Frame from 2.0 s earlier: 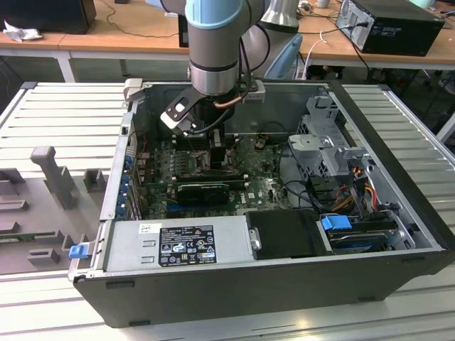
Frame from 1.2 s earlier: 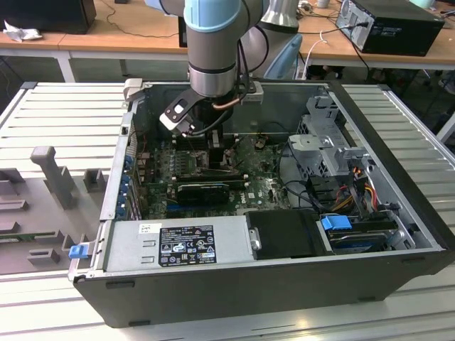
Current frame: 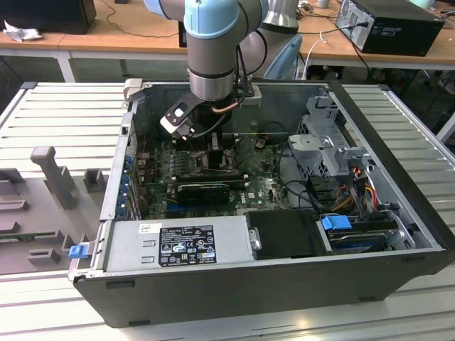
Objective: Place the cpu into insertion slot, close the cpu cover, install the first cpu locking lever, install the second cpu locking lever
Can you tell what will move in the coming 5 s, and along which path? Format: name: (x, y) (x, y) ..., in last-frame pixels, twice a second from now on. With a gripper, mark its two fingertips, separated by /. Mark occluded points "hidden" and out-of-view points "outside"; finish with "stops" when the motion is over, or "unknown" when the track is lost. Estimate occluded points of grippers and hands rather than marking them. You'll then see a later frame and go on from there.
gripper: (213, 171)/(211, 157) (213, 171)/(211, 157) (213, 171)/(211, 157) (213, 171)/(211, 157) (213, 171)/(211, 157) (213, 171)/(211, 155) (213, 163)/(212, 152) (212, 156)/(212, 156) (212, 155)/(212, 155) (214, 154)/(214, 154) (217, 154)/(217, 154)

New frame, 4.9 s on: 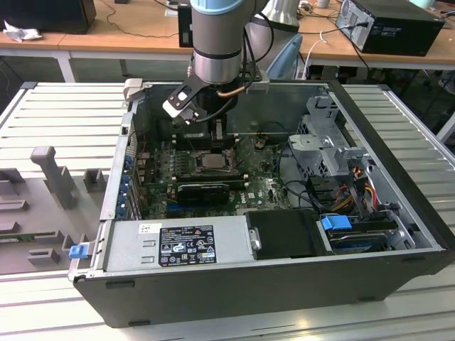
gripper: (217, 154)/(217, 154) (217, 153)/(217, 153) (217, 153)/(217, 153) (217, 153)/(217, 152) (218, 150)/(218, 150) (218, 149)/(218, 149) (218, 148)/(218, 148) (218, 147)/(218, 147) (218, 147)/(218, 147) (218, 145)/(218, 145) (218, 143)/(218, 143)

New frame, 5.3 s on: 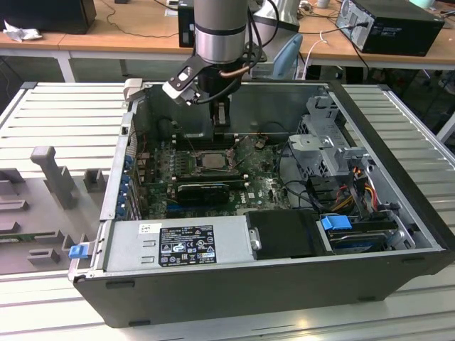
gripper: (218, 142)/(218, 142) (218, 142)/(218, 141) (218, 141)/(218, 141) (218, 140)/(218, 140) (219, 140)/(218, 140) (219, 139)/(219, 139) (219, 139)/(219, 139) (219, 138)/(219, 138) (219, 138)/(219, 138) (225, 138)/(225, 138) (243, 137)/(243, 137)

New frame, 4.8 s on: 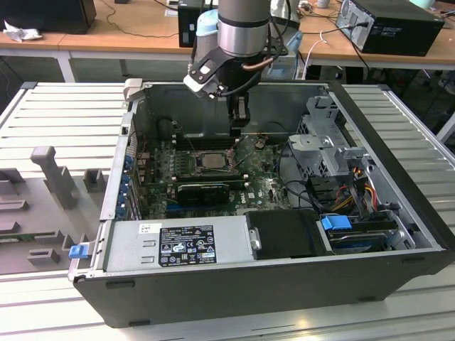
gripper: (236, 138)/(236, 137) (250, 137)/(250, 137) (255, 140)/(254, 140) (259, 144)/(259, 144) (259, 146)/(259, 146) (257, 147)/(257, 146) (256, 147)/(256, 146) stops

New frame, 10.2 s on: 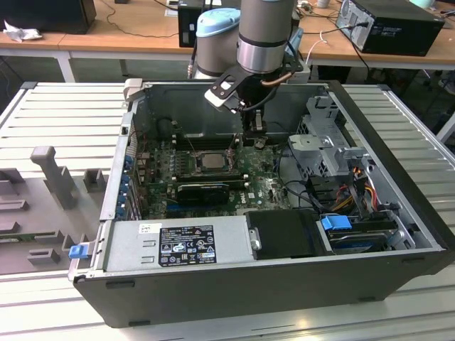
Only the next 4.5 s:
metal CPU socket cover: (235, 149) (234, 149) (231, 149) (221, 156) (215, 161) stops
gripper: (248, 147)/(247, 147) (245, 147)/(245, 147) (241, 147)/(241, 147) (231, 149)/(230, 149) (226, 153)/(226, 152) (218, 154)/(218, 153) (214, 154)/(214, 154) stops

